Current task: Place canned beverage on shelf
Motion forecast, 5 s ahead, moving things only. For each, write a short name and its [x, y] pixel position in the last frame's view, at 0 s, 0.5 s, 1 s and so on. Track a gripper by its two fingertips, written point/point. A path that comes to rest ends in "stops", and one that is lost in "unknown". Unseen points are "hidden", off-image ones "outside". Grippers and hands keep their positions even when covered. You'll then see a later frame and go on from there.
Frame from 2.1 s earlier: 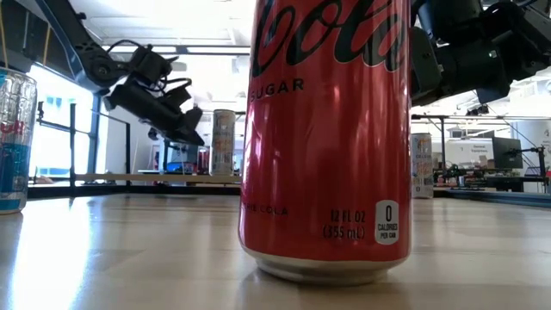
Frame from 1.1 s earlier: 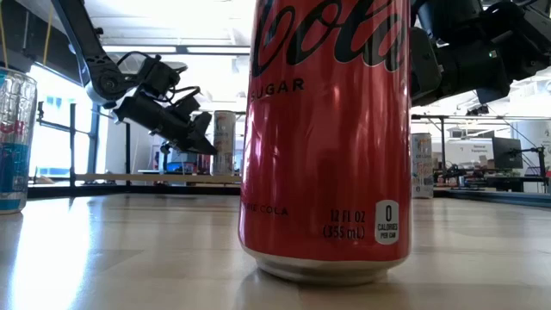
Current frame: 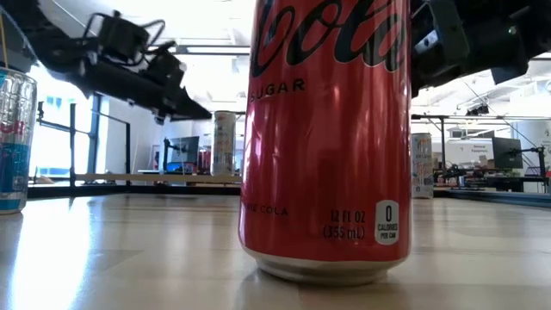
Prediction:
red Coca-Cola Zero can: [328, 127] [328, 127] [329, 127] [329, 127] [301, 117] [273, 106] [239, 114] [214, 124] [196, 148] [192, 156] [191, 160]
robot's left gripper: [212, 115]/[212, 115] [211, 94]/[211, 94] [211, 94]/[211, 94] [210, 100]/[210, 100] [210, 100]/[210, 100] [211, 97]/[211, 97] [210, 89]/[210, 89] [197, 73]/[197, 73] stops
robot's right gripper: [323, 90]/[323, 90] [336, 8]/[328, 20] outside outside/[288, 17] outside/[283, 52] outside/[267, 44] [227, 53]/[225, 73] [210, 66]/[211, 79] [185, 103]/[186, 110] [180, 117]/[184, 124] [176, 90]/[182, 97]

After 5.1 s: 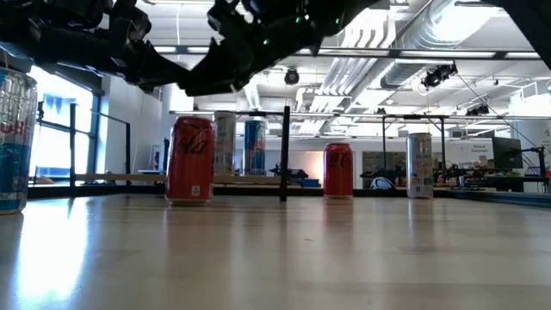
red Coca-Cola Zero can: [190, 161] [190, 161] [191, 161] [191, 161] [192, 161] [195, 161] [195, 161] [195, 161] [190, 144] [186, 135] [185, 140]
robot's left gripper: [193, 76]/[193, 76] [192, 74]/[192, 74] [190, 99]/[189, 94] [201, 116]/[202, 108] [203, 124]/[206, 119] [200, 119]/[201, 110] [198, 122]/[200, 113] [205, 133]/[207, 127] [197, 119]/[199, 115] [185, 98]/[191, 98] [187, 121]/[195, 123]
robot's right gripper: [182, 85]/[187, 92] [240, 125]/[240, 125] [264, 131]/[264, 131] stops

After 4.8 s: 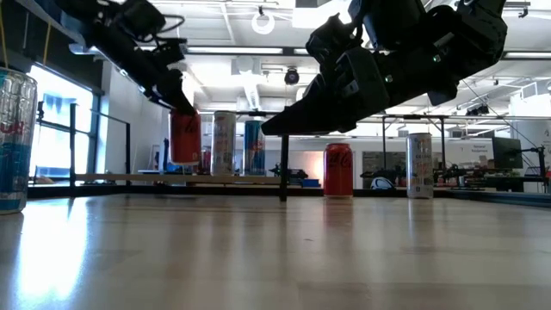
red Coca-Cola Zero can: [185, 137] [185, 143] [185, 147] stops
robot's left gripper: [186, 113]/[194, 114] [184, 126]/[194, 128] [185, 123]/[196, 126] [181, 113]/[193, 116] [169, 90]/[182, 89] [168, 109]/[173, 108] [176, 121]/[176, 121] [181, 135]/[181, 135] [184, 138]/[184, 138] [194, 135]/[194, 135] [199, 116]/[199, 116]

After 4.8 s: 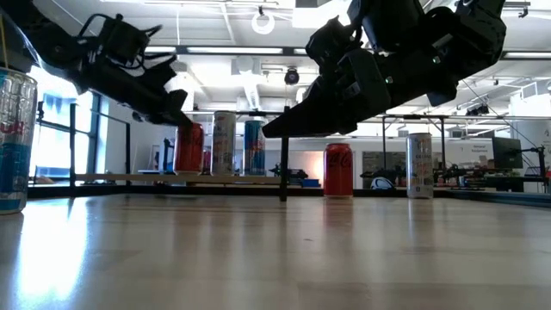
robot's left gripper: [194, 125]/[194, 125] [205, 105]/[205, 105] [210, 101]/[210, 101] [210, 101]/[210, 101] [210, 101]/[210, 101] [210, 81]/[210, 81] [203, 62]/[203, 62] [151, 32]/[151, 32] outside outside outside
robot's right gripper: [264, 132]/[264, 132] [264, 132]/[264, 132] [264, 132]/[264, 132] [264, 132]/[264, 132] [267, 132]/[267, 132] [337, 102]/[337, 102] [396, 38]/[396, 38] [382, 78]/[382, 78] [381, 88]/[381, 88] [384, 83]/[384, 83] [395, 71]/[395, 71]

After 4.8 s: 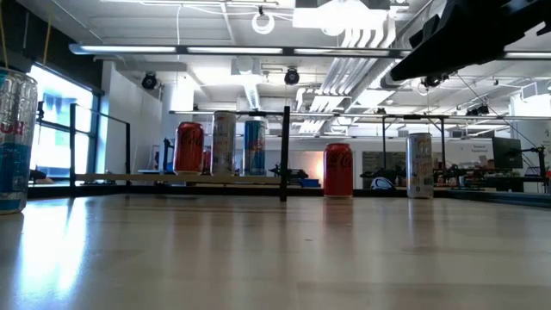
robot's right gripper: [392, 74]/[392, 74] [395, 70]/[395, 70] [395, 70]/[395, 70] [395, 70]/[395, 70] [395, 68]/[395, 68] [394, 67]/[394, 67] [394, 67]/[394, 67] [393, 66]/[393, 66] [393, 65]/[393, 65] [394, 67]/[394, 67] [412, 59]/[412, 59]

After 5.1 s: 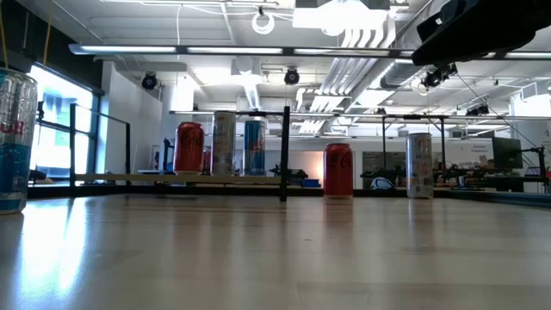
red strawberry Fanta can: hidden hidden hidden [14, 179] [38, 178] [64, 179] [75, 179] [87, 180] [98, 180] [95, 181] [100, 182]
robot's left gripper: outside outside outside outside [22, 144]/outside [39, 125]/[16, 108] [113, 111]/[104, 55] [118, 163]/[100, 130] [134, 199]/[106, 178] [152, 144]/[135, 134] [97, 12]/[96, 11]
robot's right gripper: [414, 58]/[414, 58] [414, 58]/[414, 58] [413, 57]/[413, 57] [412, 54]/[412, 54] [386, 56]/[386, 56] [348, 78]/[338, 96] [345, 75]/[333, 99] [345, 75]/[333, 98] [345, 77]/[333, 98] [344, 73]/[332, 95] [300, 68]/[296, 88]

